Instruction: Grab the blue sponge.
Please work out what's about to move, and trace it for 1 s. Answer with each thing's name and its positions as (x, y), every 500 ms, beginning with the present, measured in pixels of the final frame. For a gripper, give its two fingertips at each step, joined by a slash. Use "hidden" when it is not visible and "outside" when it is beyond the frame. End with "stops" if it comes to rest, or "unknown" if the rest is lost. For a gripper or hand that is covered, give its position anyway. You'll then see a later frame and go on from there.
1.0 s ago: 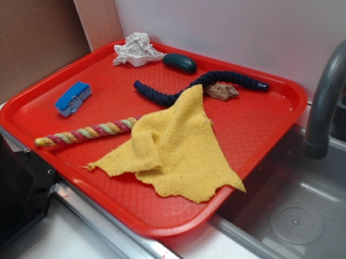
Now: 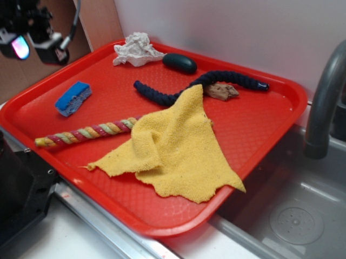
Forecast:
robot's right gripper: (23, 55)/(57, 60) (70, 97)/(100, 101) (94, 96)/(119, 101)

